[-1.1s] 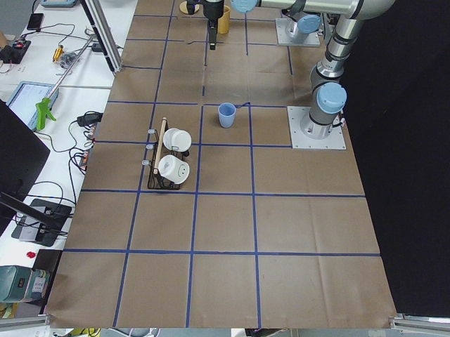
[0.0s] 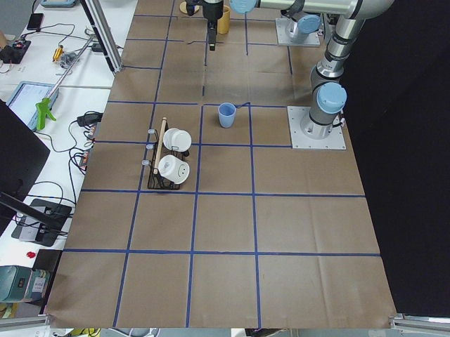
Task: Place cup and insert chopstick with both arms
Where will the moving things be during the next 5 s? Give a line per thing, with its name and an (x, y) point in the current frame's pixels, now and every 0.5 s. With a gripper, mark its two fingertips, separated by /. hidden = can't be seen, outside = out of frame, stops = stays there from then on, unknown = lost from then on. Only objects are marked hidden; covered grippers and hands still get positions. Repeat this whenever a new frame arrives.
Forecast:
light blue cup: (226, 115) (226, 115) (226, 115) (226, 115) (225, 114) (224, 113) (221, 105) (215, 83) (209, 61) (207, 60) (205, 60)
right gripper: (212, 51)/(212, 47) (216, 69)/(216, 66) (219, 88)/(219, 84) (222, 103)/(222, 99) (222, 105)/(222, 101) (223, 106)/(223, 103) (221, 98)/(221, 96) (215, 76)/(215, 74) (209, 54)/(209, 52) stops

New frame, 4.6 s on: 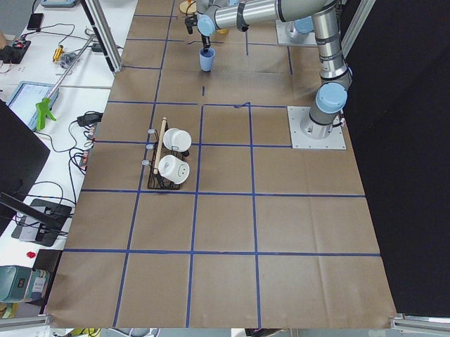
pink chopstick: hidden hidden hidden hidden (200, 11) (199, 20) (197, 31) (196, 42) (195, 46) stops
right gripper: (206, 53)/(206, 51) (206, 55)/(206, 52) (206, 52)/(206, 48) (211, 40)/(211, 36) (218, 43)/(218, 39) (220, 46)/(220, 42) (221, 48)/(221, 45) (222, 51)/(222, 47) stops
left gripper: outside outside outside outside (197, 11)/(197, 9) (193, 18)/(193, 15) (188, 26)/(188, 22) (183, 34)/(183, 30) outside outside outside

